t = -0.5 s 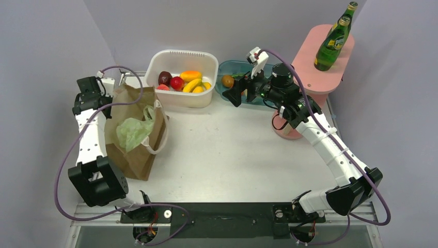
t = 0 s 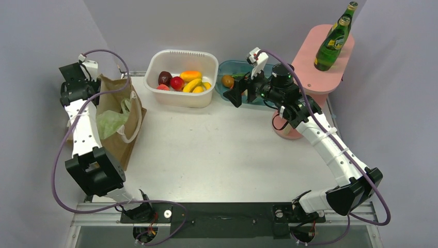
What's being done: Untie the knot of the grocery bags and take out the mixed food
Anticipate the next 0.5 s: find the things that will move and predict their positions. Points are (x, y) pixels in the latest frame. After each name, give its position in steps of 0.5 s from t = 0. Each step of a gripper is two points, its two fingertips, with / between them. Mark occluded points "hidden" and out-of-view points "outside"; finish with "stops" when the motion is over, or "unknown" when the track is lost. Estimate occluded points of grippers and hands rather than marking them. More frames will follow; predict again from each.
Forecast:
robot's left gripper: (76, 97)/(90, 99) (114, 66)/(129, 72)
robot's right gripper: (224, 94)/(240, 81) (233, 93)/(250, 82)

